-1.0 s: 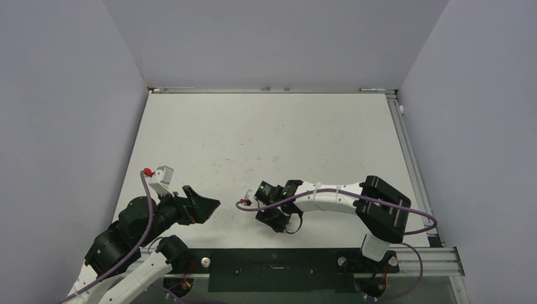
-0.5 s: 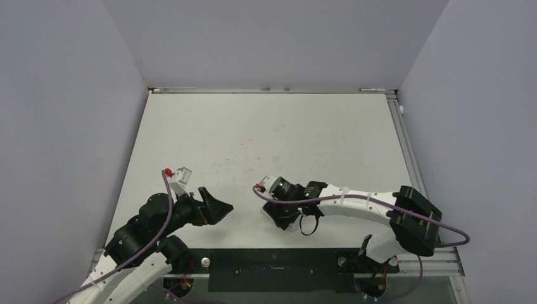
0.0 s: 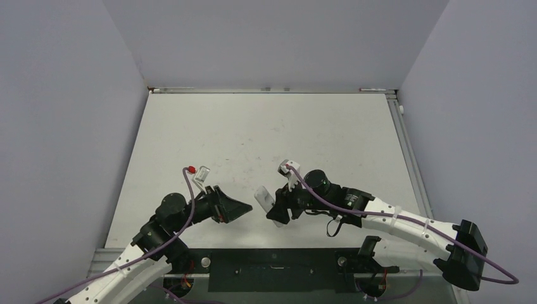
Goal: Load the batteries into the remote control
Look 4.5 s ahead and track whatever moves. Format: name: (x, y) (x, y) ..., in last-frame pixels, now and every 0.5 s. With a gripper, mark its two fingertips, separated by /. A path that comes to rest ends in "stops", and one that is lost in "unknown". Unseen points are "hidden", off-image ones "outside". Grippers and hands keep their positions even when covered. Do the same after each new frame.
white remote control: (270, 207) (260, 212) (255, 212) (255, 211) (258, 209) (261, 208) (264, 207) stops
left gripper: (253, 207)/(248, 210) (251, 199)/(252, 207) (248, 197)/(250, 206) (250, 195)/(253, 203) (256, 193)/(258, 198) (263, 192)/(259, 197) (270, 192)/(260, 197) (275, 189)/(259, 196) (267, 182)/(255, 190) (242, 183)/(232, 197)
right gripper: (268, 216)/(276, 207) (259, 222)/(265, 216) (253, 222)/(260, 216) (256, 219)/(263, 214) (263, 214)/(269, 210) (277, 213)/(279, 205) (291, 211)/(289, 200) (299, 211)/(295, 197) (305, 203)/(301, 188) (317, 197)/(313, 179)

